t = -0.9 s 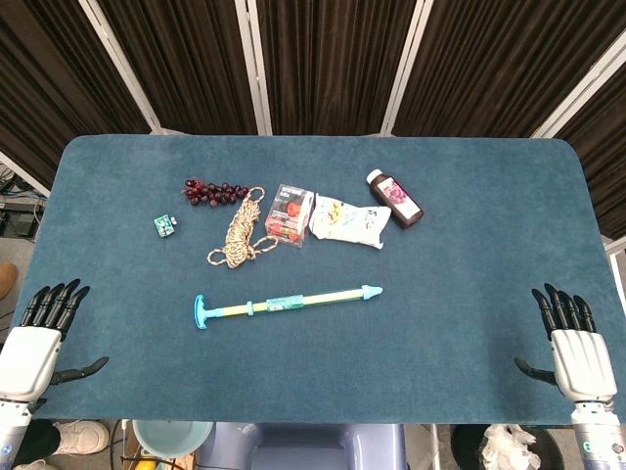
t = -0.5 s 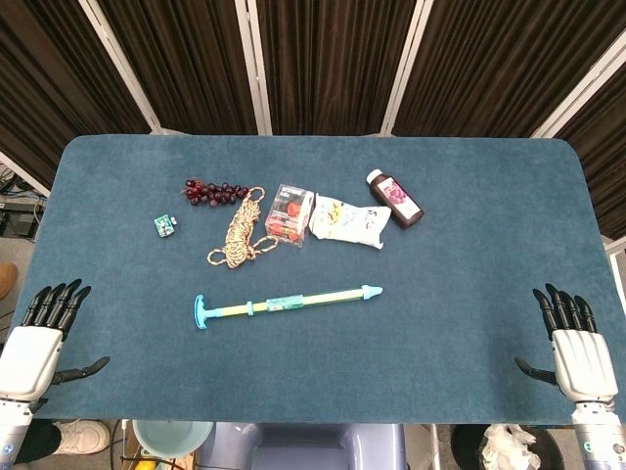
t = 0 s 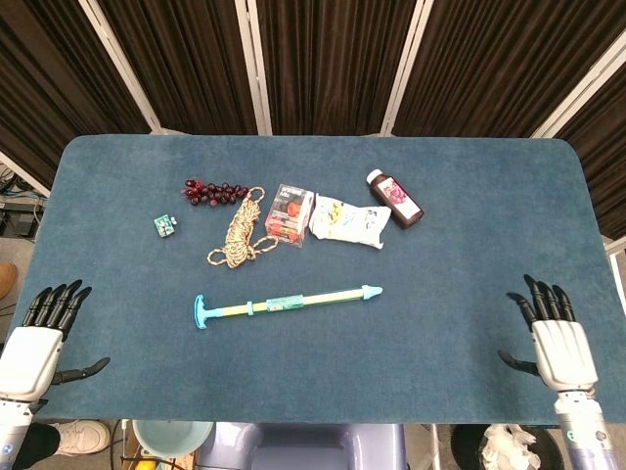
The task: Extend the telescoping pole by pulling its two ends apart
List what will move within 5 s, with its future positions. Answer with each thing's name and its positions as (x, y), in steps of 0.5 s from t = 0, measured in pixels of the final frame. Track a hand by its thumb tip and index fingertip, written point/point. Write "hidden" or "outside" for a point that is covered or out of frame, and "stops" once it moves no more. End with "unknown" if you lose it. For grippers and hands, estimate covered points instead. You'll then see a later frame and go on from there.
blue and yellow telescoping pole: (288, 303) (288, 303) (288, 303) (288, 303) (288, 303) (290, 300) (299, 294) (322, 295) (329, 300) stops
left robot hand: (110, 358)/(91, 288) (110, 360)/(92, 289) (111, 360)/(93, 288) (112, 360)/(94, 288) (112, 359)/(93, 287) (113, 359)/(95, 287) (117, 361)/(101, 289) (141, 354)/(135, 302) (176, 313)/(172, 279) (224, 305)/(222, 277) (250, 309)/(247, 286)
right robot hand: (499, 352)/(508, 294) (439, 336)/(442, 304) (387, 324)/(388, 295) (365, 316)/(360, 283) (363, 311)/(358, 283) (366, 311)/(360, 283) (374, 307)/(370, 281) (396, 303)/(395, 281) (404, 306)/(403, 285) stops

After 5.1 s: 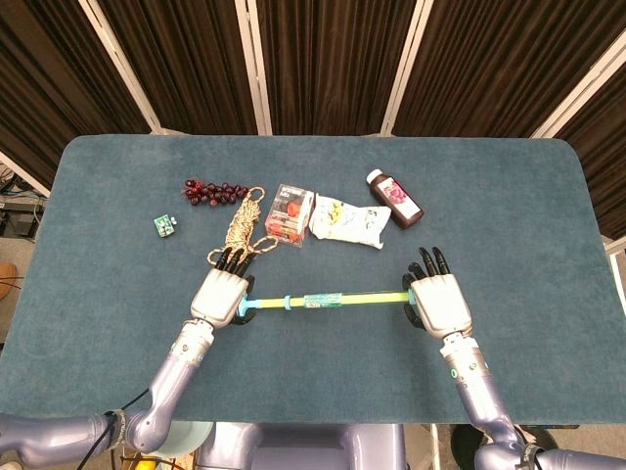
blue and yellow telescoping pole: (331, 301) (330, 302) (330, 302) (331, 302) (336, 299) (341, 296) (346, 292) (349, 290) (350, 287) (360, 281) (358, 294)
left robot hand: (254, 310)/(250, 288) (258, 310)/(254, 290) (261, 312)/(258, 293) (264, 312)/(260, 294) (257, 314)/(252, 297) (239, 316)/(234, 299) (220, 318)/(215, 302) (209, 321)/(205, 305) (205, 319)/(201, 304) (206, 338)/(221, 278) (200, 345)/(207, 277)
right robot hand: (406, 305)/(405, 286) (404, 307)/(403, 287) (405, 307)/(404, 287) (408, 306)/(407, 286) (421, 300)/(420, 281) (445, 292)/(446, 273) (471, 281)/(471, 263) (484, 277)/(485, 259) (490, 274)/(492, 257) (500, 281)/(501, 262) (503, 306)/(506, 249)

